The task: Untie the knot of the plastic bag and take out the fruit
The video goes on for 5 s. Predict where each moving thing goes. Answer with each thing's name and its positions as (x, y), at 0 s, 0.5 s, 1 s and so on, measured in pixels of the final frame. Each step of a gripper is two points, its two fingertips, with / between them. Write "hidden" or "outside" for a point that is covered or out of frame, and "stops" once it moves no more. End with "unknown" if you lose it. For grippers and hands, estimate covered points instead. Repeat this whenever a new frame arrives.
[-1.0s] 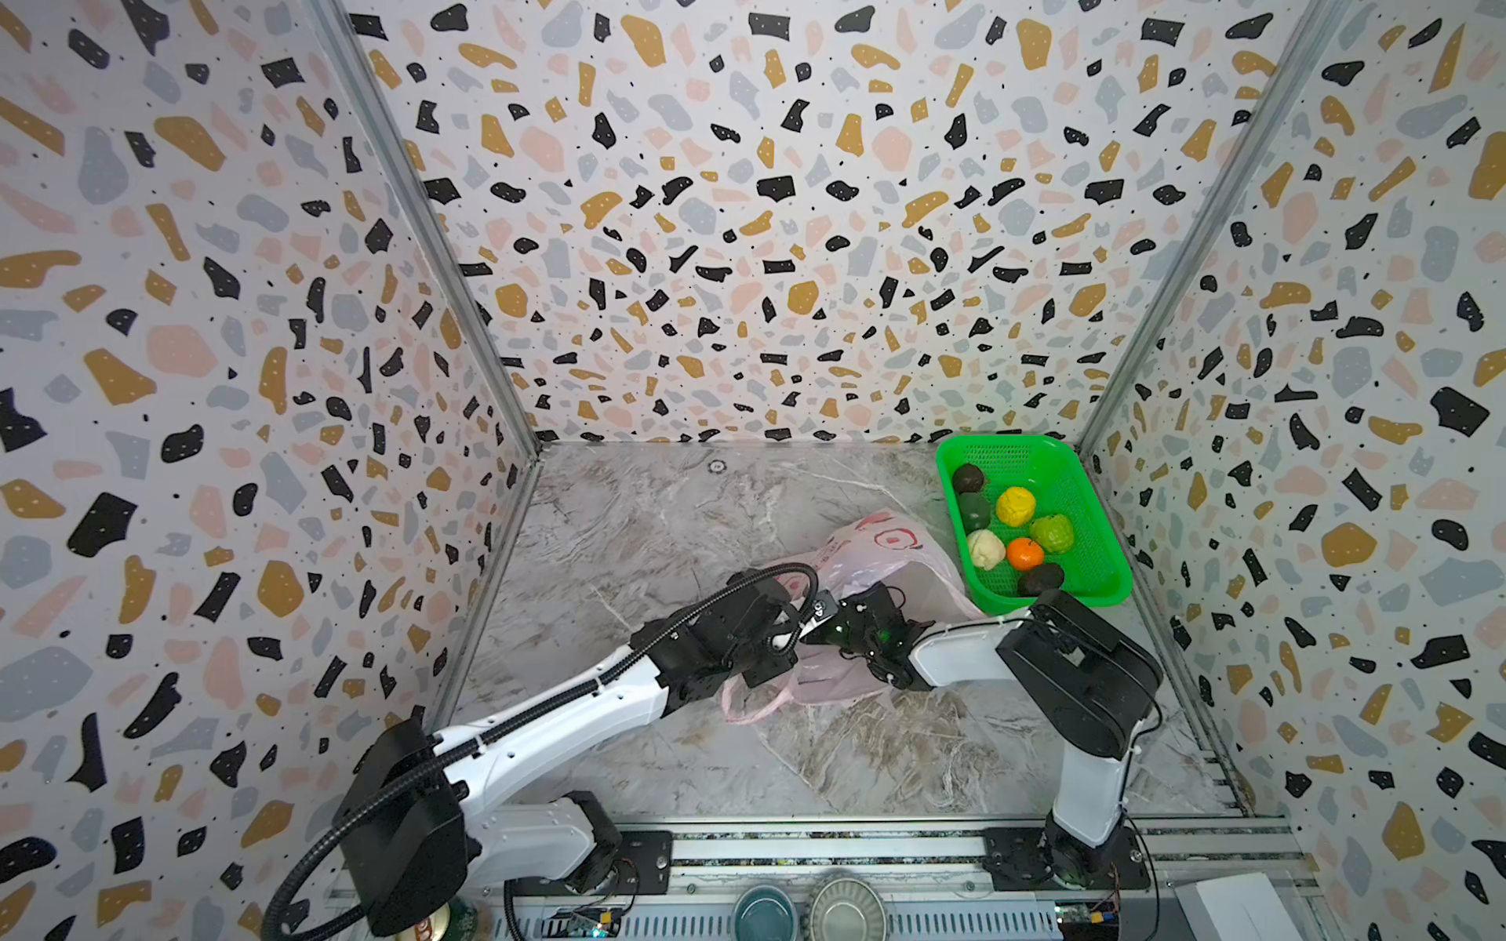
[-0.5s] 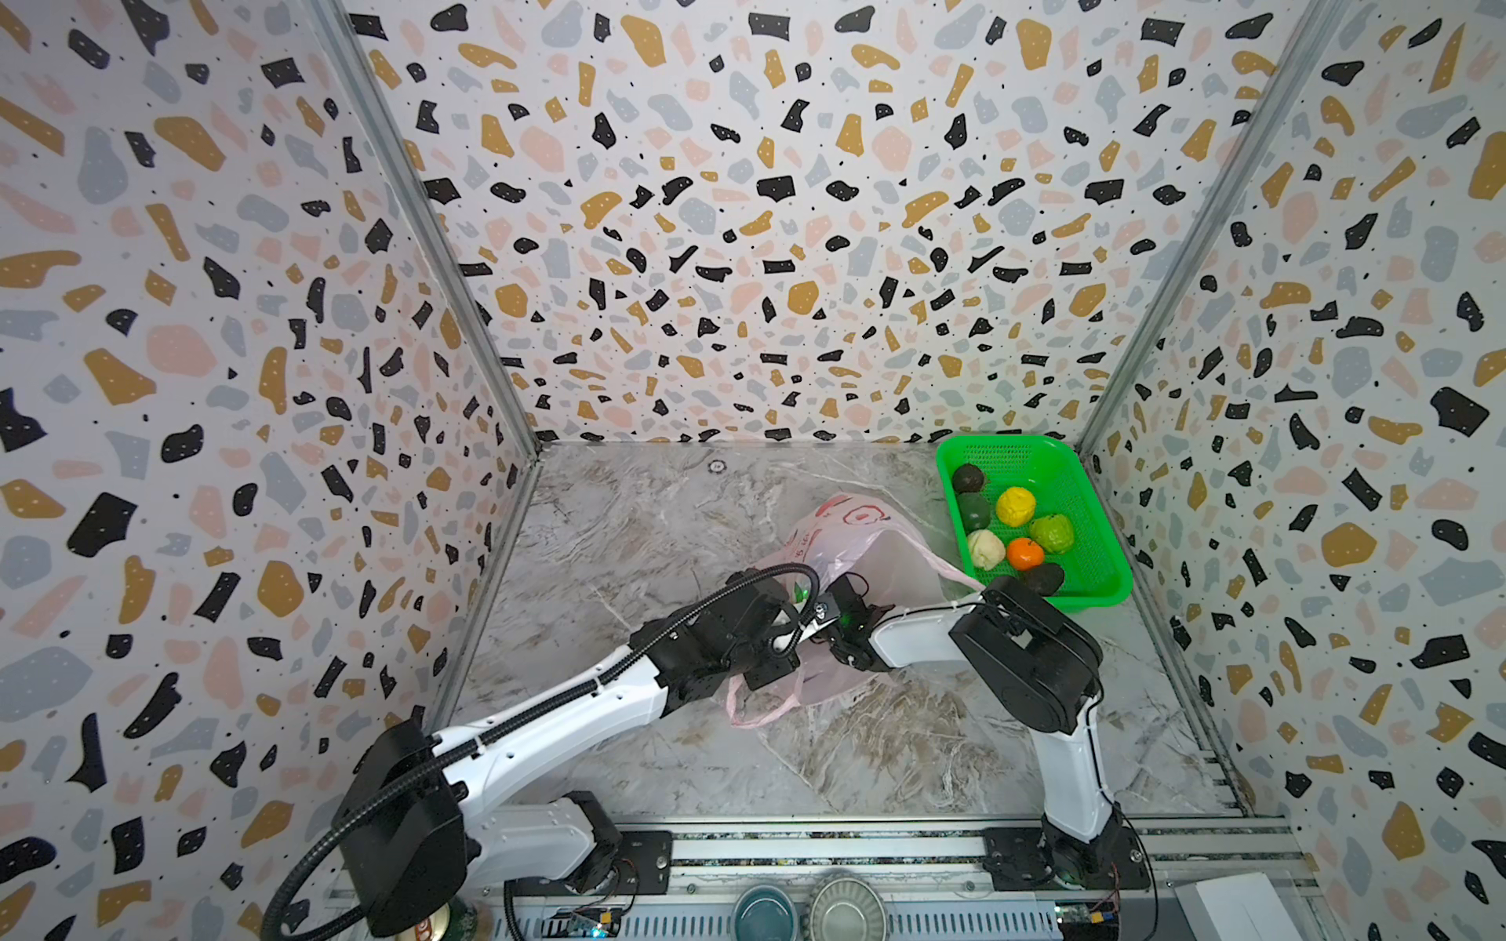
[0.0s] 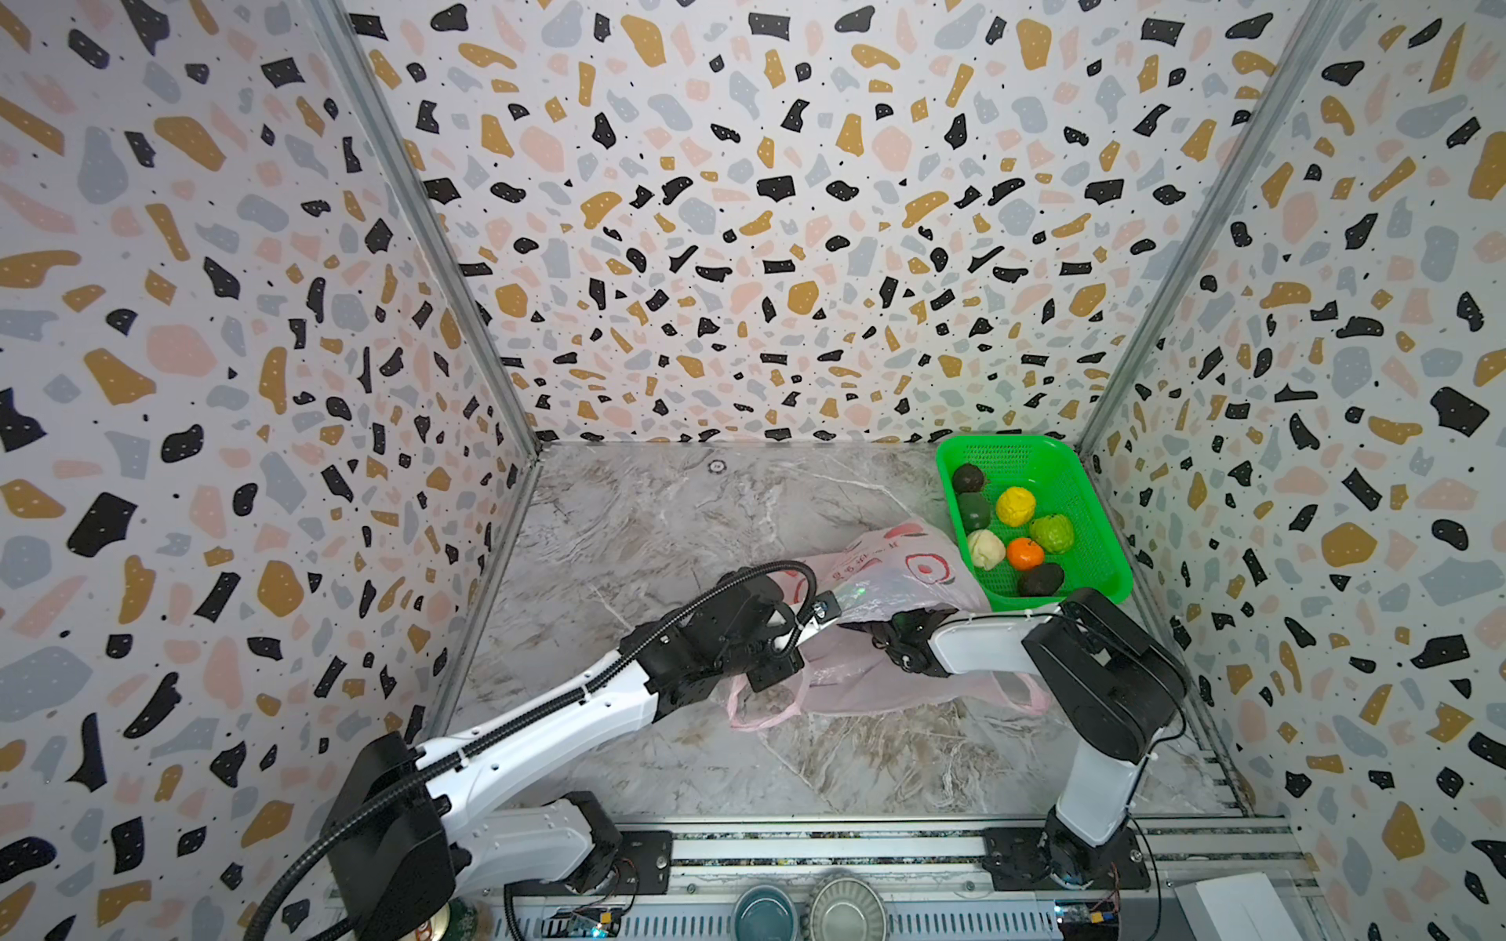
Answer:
left gripper: (793, 659)/(800, 652) (788, 668)/(795, 661) (788, 669)/(795, 662) (788, 670)/(795, 663) (789, 677)/(796, 670) (790, 684)/(797, 677) (790, 689)/(797, 682) (789, 689)/(796, 682) (788, 689)/(795, 682) (789, 687)/(796, 680) (790, 673)/(797, 666)
right gripper: (845, 633)/(840, 619) (831, 637)/(829, 623) (819, 648)/(819, 630) (807, 659)/(809, 638) (809, 665)/(809, 643) (811, 670)/(808, 649) (811, 676)/(806, 655) (808, 682)/(801, 661) (805, 687)/(798, 666) (803, 688)/(796, 664) (818, 691)/(811, 656)

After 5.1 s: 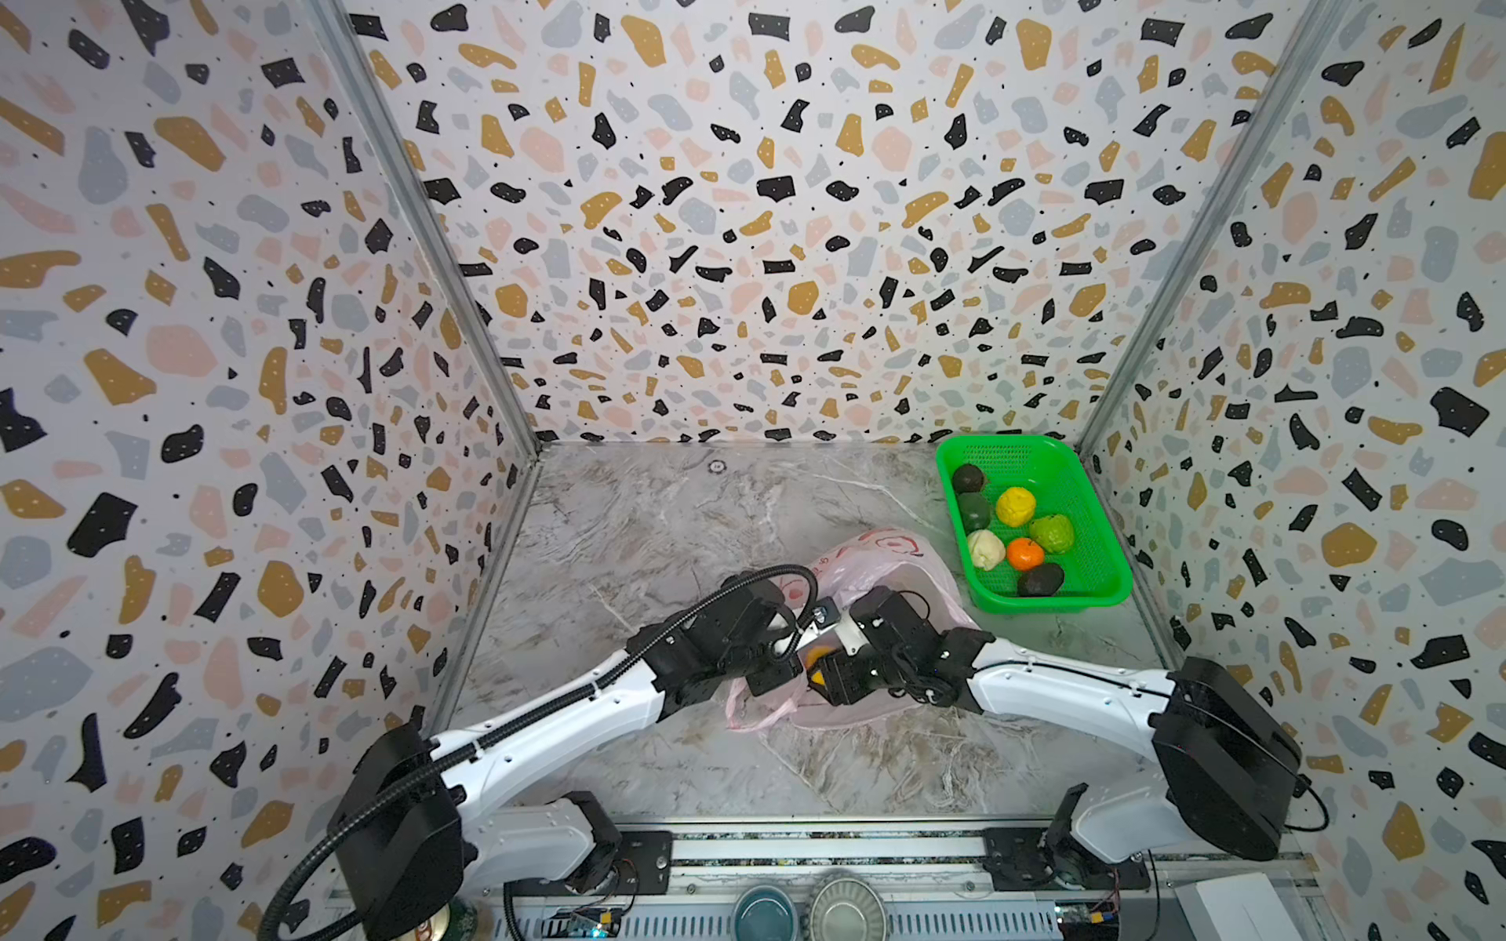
pink plastic bag: (854, 628) (845, 623) (850, 621) (852, 616) (855, 610) (859, 605) (845, 578) (833, 534) stops
yellow-orange fruit: (821, 668) (840, 668) (875, 583) hidden hidden (1007, 525) stops
left gripper: (791, 670)/(798, 663) (784, 656)/(791, 649) (779, 649)/(786, 642) (782, 640)/(790, 633) (786, 631)/(793, 624) (788, 623)/(795, 616) (783, 596)/(790, 589) (781, 550)/(788, 543) (791, 565)/(812, 539) (755, 619)/(779, 574) (656, 604)/(690, 592)
right gripper: (821, 692)/(814, 654) (833, 689)/(840, 652) (864, 607)/(880, 569) (914, 570)/(928, 537) (965, 533)/(976, 504) (993, 506)/(1007, 478) (994, 511)/(1008, 481) (974, 543)/(988, 508) (972, 550)/(981, 515) (970, 567)/(979, 534) (973, 571)/(1012, 560)

